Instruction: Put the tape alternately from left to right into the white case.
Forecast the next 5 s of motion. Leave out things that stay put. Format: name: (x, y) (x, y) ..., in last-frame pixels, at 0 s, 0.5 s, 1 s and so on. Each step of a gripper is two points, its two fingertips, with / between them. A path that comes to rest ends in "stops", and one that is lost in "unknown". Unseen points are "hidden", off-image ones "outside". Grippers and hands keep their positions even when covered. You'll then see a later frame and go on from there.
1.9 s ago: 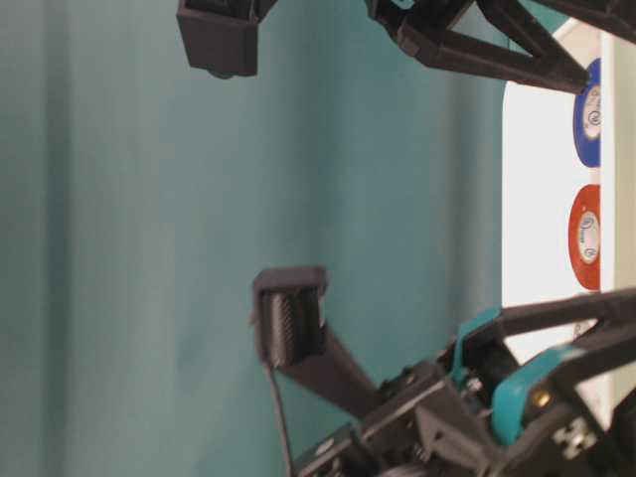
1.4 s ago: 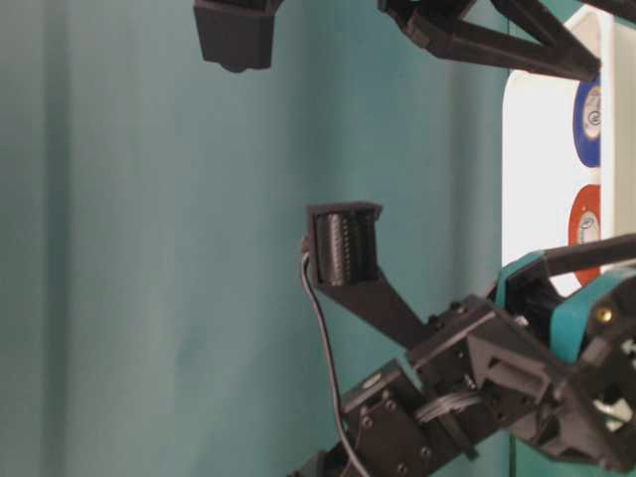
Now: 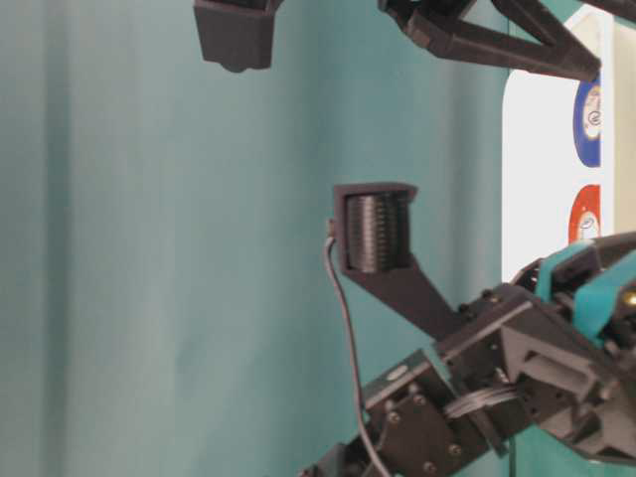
teal tape roll: hidden (620, 235) (558, 213) (509, 181) (497, 162) (501, 164) (539, 159) (557, 145) (564, 133) stops
robot's left gripper: outside (610, 219)/(616, 220) (552, 223)/(556, 223) (485, 180)/(487, 178) (475, 166)/(477, 164) (478, 171)/(481, 169) (479, 166)/(486, 161) (470, 169)/(501, 147) (473, 185)/(504, 166) (480, 226)/(520, 223) (538, 275)/(592, 293)

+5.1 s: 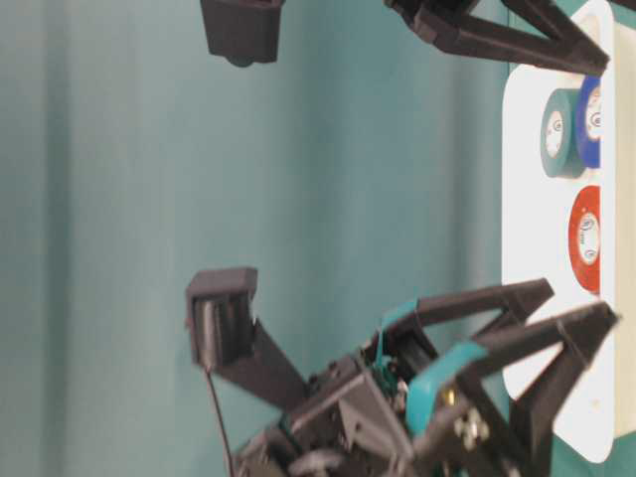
robot's left gripper: (547, 287)/(605, 312) (573, 372)/outside (581, 382)/outside (592, 394)/outside (605, 408)/outside (610, 411)/outside (609, 411)/outside (606, 406)/outside (607, 406)/outside (609, 409)/outside (615, 415)/outside
robot's right gripper: outside/(616, 66) outside/(616, 66) outside/(619, 65) outside outside outside outside outside outside outside outside

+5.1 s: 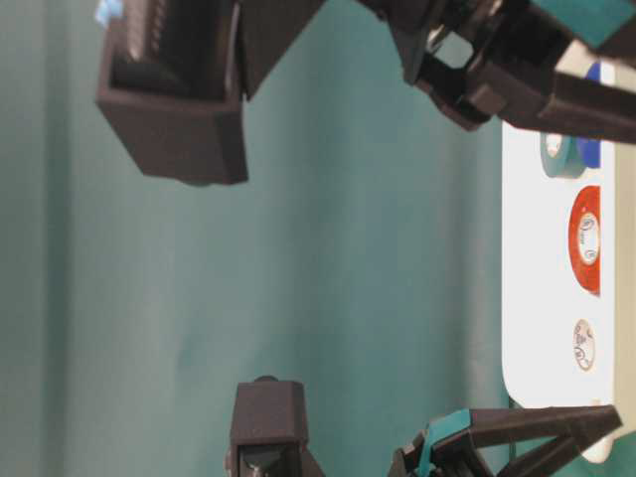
black tape roll: hidden hidden (583, 254) (515, 281) (497, 292) (490, 296) (530, 312) (553, 320) stops
robot's left gripper: (617, 416)/outside (621, 419)/outside outside outside outside outside outside stops
robot's right gripper: outside outside (564, 262)/(548, 255) (487, 288)/(476, 280) (485, 298)/(475, 290) (476, 300)/(467, 293) (488, 313)/(459, 291) (488, 317)/(455, 291) (492, 319)/(458, 293) (505, 286)/(465, 272) (559, 213)/(507, 225)

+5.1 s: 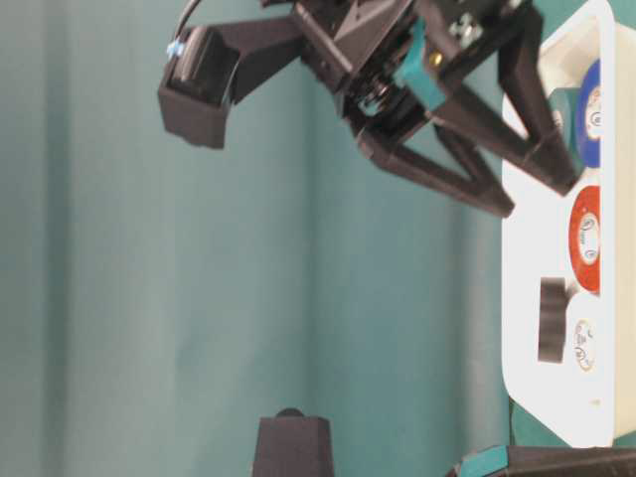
yellow tape roll: hidden hidden hidden hidden hidden hidden hidden (634, 462) (615, 431) (552, 367) (493, 302)
robot's left gripper: outside outside outside outside outside outside outside outside (621, 416)/(628, 421) (532, 355)/(536, 357) (467, 298)/(469, 296)
robot's right gripper: (578, 188)/(524, 206) (591, 176)/(537, 194) (591, 176)/(537, 194) (591, 176)/(537, 194) (591, 176)/(537, 194) (591, 176)/(537, 194) (592, 175)/(538, 193) (591, 176)/(537, 194) (591, 176)/(537, 194) (592, 176)/(538, 194) (598, 173)/(542, 194)

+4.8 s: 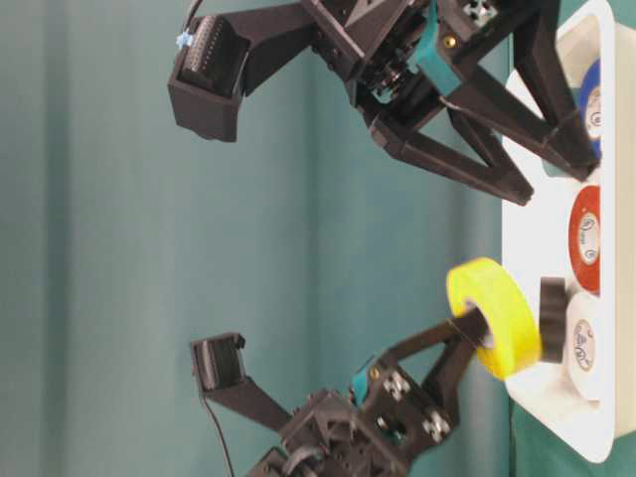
yellow tape roll: (494, 318) (492, 277) (490, 253) (536, 235) (558, 223) stops
robot's left gripper: (475, 314)/(478, 313) (475, 282)/(477, 279) (471, 258)/(474, 256) (463, 272)/(492, 245) (464, 286)/(496, 259) (457, 303)/(496, 292) (498, 308)/(559, 328) (547, 331)/(630, 379) (543, 333)/(624, 382) (517, 362)/(591, 418) (494, 412)/outside
robot's right gripper: (596, 174)/(541, 194) (600, 172)/(543, 194) (600, 172)/(544, 193) (601, 171)/(544, 193) (600, 172)/(543, 194) (601, 171)/(544, 193) (601, 171)/(544, 193) (610, 163)/(551, 186) (613, 160)/(553, 184) (593, 155)/(538, 180) (564, 108)/(514, 142)

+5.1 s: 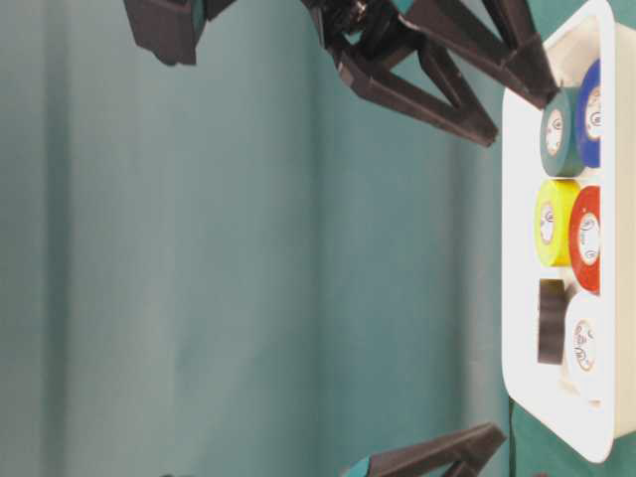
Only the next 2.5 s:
robot's left gripper: (492, 424)/outside outside outside outside outside outside
robot's right gripper: (560, 99)/(510, 135) (550, 54)/(502, 99) (540, 3)/(501, 53) outside/(497, 14) outside outside

